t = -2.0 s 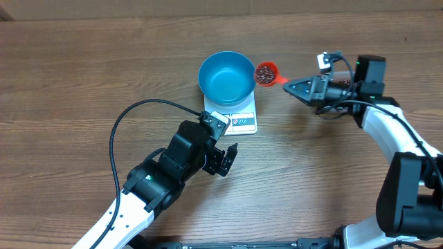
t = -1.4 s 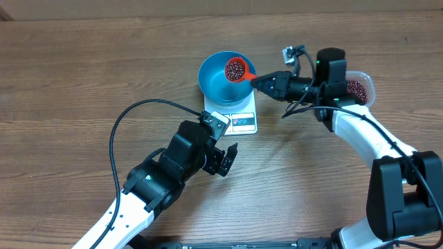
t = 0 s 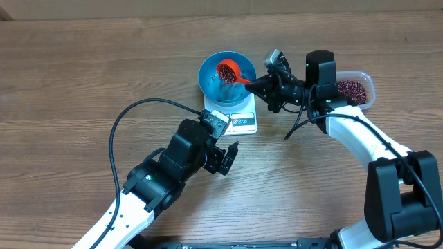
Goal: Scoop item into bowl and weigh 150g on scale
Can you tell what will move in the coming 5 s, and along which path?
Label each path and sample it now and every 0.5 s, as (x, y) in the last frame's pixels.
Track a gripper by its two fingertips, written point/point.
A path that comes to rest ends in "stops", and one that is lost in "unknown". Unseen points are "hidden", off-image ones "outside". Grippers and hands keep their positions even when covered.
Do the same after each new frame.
orange measuring scoop: (231, 73) (230, 74) (228, 75) (228, 65) (236, 61) (271, 50) (325, 48) hidden hidden hidden hidden
robot's right gripper: (250, 84)/(250, 84) (250, 85)/(250, 85) (250, 84)/(250, 84) (252, 75)/(252, 75) (257, 71)/(257, 71) (289, 66)/(289, 66) (334, 76)/(334, 76) (364, 87)/(364, 87) (358, 94)/(358, 94) (351, 103)/(351, 103) (356, 105)/(356, 105)

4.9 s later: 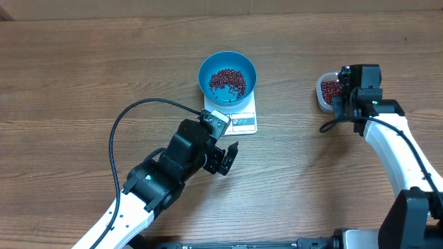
orange measuring scoop: hidden hidden hidden hidden hidden (338, 93) (339, 91) (340, 90) (343, 88) (346, 86) (342, 79)
robot's right gripper: (352, 104)/(352, 104) (357, 106)/(357, 106) (351, 111)/(351, 111) (346, 112)/(346, 112) (340, 111)/(340, 111) (334, 111)/(334, 111) (336, 110)/(336, 110) (338, 108)/(338, 108) (342, 107)/(342, 107) (348, 105)/(348, 105) (344, 99)/(344, 99)

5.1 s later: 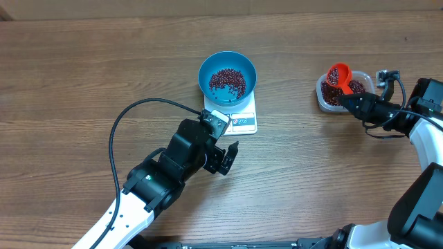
orange measuring scoop: (341, 77) (319, 73) (281, 62) (249, 64) (238, 71) (229, 75) (231, 74) (248, 63) (298, 69) (365, 90) (361, 92)
robot's right gripper: (342, 98)/(342, 98) (321, 94)/(321, 94) (284, 81)/(284, 81) (255, 84)/(255, 84) (250, 92)/(250, 92) (247, 93)/(247, 93) (252, 87)/(252, 87) (259, 84)/(259, 84) (325, 95)/(325, 95) (360, 112)/(360, 112) (353, 111)/(358, 112)

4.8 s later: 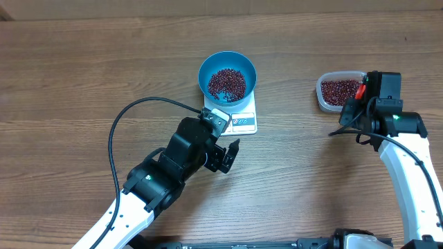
orange measuring scoop: (362, 91) (361, 92) hidden hidden (351, 86) (350, 82) hidden hidden hidden (342, 88) (342, 89)
robot's right gripper: (356, 112)/(356, 112) (355, 111)/(355, 111) (353, 106)/(359, 108) (357, 100)/(357, 100) (349, 100)/(349, 100) (351, 95)/(351, 95) (352, 95)/(352, 95) (358, 97)/(358, 97) (352, 102)/(352, 102) (343, 103)/(343, 103) (337, 102)/(337, 102)

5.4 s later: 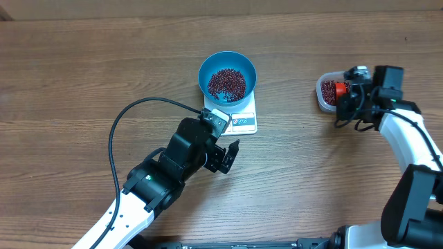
orange measuring scoop: (341, 91) (341, 93) (338, 91) (337, 91) (338, 91) (340, 91) (343, 91) (348, 89) (352, 84) (344, 78) (315, 76)
robot's right gripper: (340, 102)/(340, 102) (342, 101)/(342, 101) (337, 102)/(337, 102) (339, 102)/(339, 102) (341, 101)/(341, 101) (344, 101)/(344, 101) (352, 101)/(352, 101) (354, 100)/(354, 100) (363, 97)/(363, 97) (361, 94)/(361, 94) (328, 91)/(328, 91)

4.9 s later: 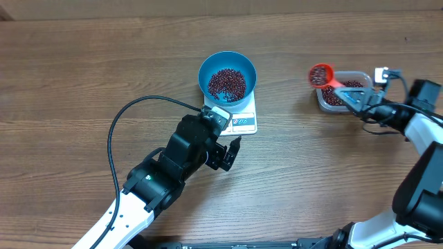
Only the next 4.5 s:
orange measuring scoop: (323, 77) (283, 73) (253, 71) (244, 70) (240, 69) (237, 67) (237, 64) stops
robot's left gripper: (207, 120)/(239, 139) (209, 120)/(240, 140) (209, 120)/(240, 140) (209, 120)/(240, 140) (208, 119)/(239, 138) (193, 119)/(228, 129) (189, 119)/(225, 128) stops
robot's right gripper: (335, 91)/(335, 91) (300, 84)/(300, 84) (272, 82)/(272, 82) (255, 81)/(255, 81) (255, 80)/(255, 80) (255, 79)/(255, 79) (255, 76)/(255, 76) (256, 78)/(256, 78) (256, 77)/(256, 77) (258, 74)/(258, 74)

